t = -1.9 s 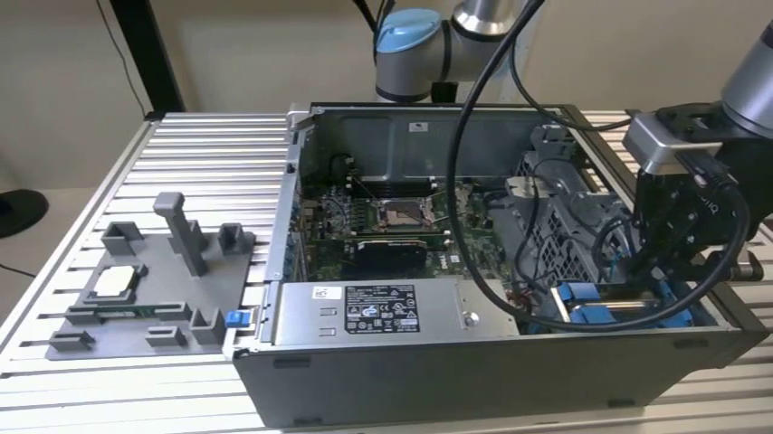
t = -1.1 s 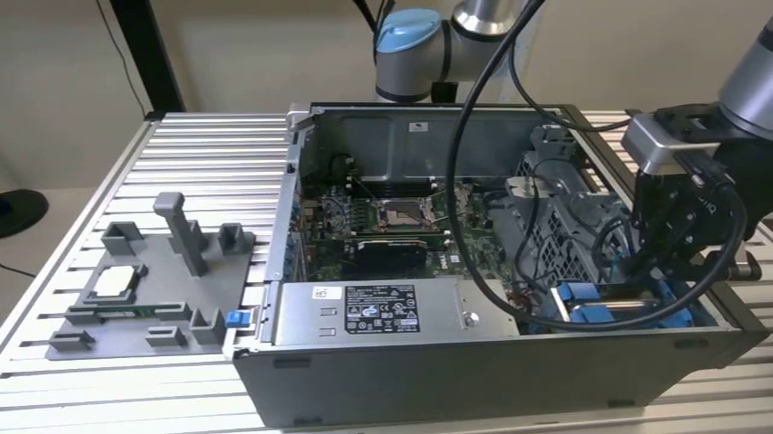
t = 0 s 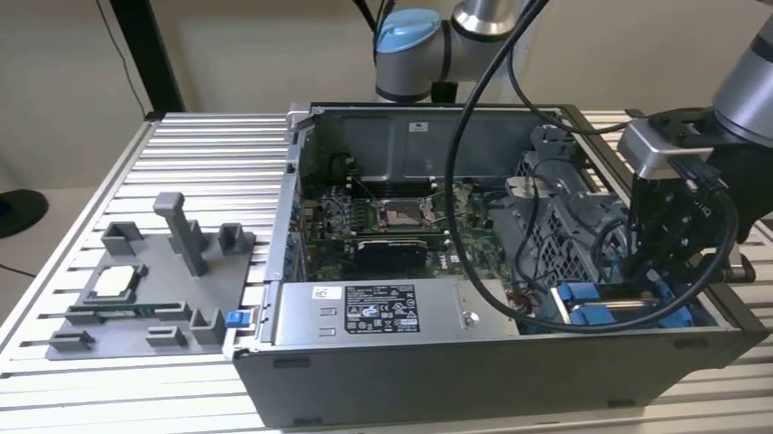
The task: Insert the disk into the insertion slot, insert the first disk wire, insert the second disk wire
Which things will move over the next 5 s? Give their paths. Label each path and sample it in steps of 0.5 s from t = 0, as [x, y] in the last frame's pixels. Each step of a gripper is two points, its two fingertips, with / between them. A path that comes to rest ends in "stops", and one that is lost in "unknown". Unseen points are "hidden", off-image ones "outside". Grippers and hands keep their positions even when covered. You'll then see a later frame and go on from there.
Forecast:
gripper: [634, 280]/[634, 280] [631, 282]/[631, 282] [637, 275]/[637, 275] [649, 260]/[649, 260] [654, 257]/[654, 257] [669, 256]/[669, 256] [661, 216]/[716, 285] [656, 217]/[709, 287] [652, 219]/[704, 287] [648, 220]/[698, 289] [646, 221]/[695, 289]

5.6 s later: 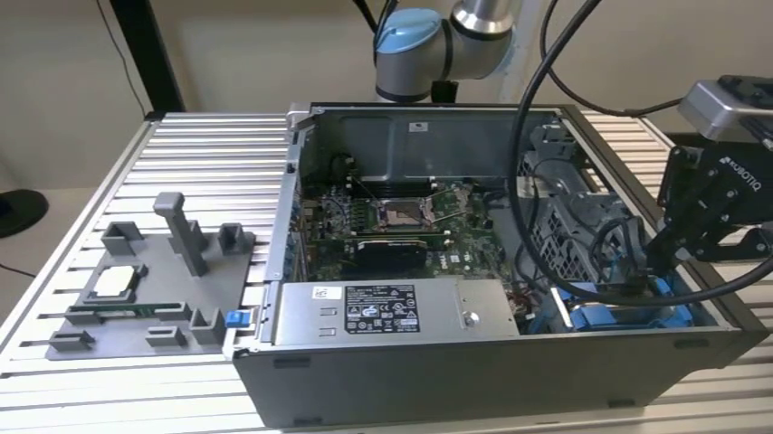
black disk data cable: [624, 245] [624, 240] [622, 238] [617, 239] [611, 240] [606, 241] stops
gripper: [643, 217]/[690, 285] [655, 254]/[655, 254] [661, 243]/[661, 243] [645, 242]/[645, 242] [627, 245]/[627, 245] [623, 249]/[623, 249] [630, 256]/[630, 256] stops

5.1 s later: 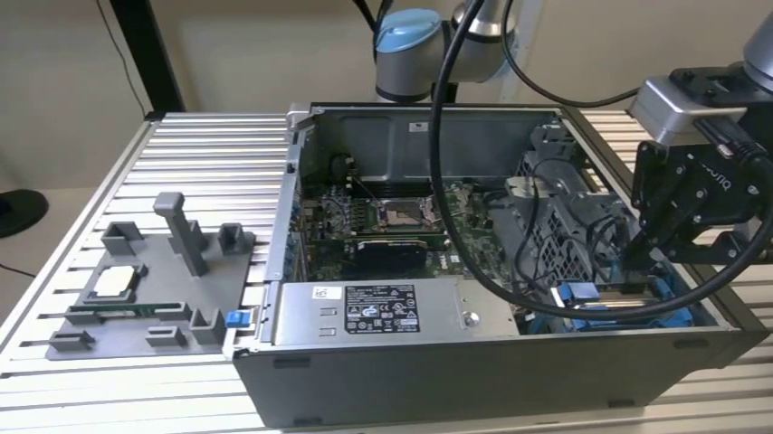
black disk data cable: [606, 246] [605, 248] [603, 249] [601, 251] [600, 252] [600, 252] [599, 253] [598, 254] stops
gripper: [635, 259]/[635, 259] [634, 263]/[634, 263] [630, 267]/[630, 267] [626, 269]/[626, 269] [625, 270]/[625, 270] [625, 270]/[625, 270] [624, 270]/[624, 270] [623, 272]/[623, 272] stops

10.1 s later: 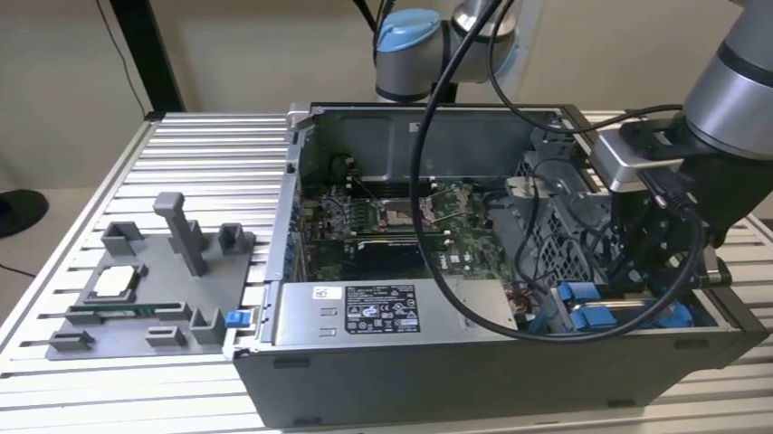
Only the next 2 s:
gripper: [617, 282]/[617, 282] [603, 241]/[647, 313] [612, 228]/[659, 301] [622, 212]/[673, 285] [631, 198]/[686, 272]

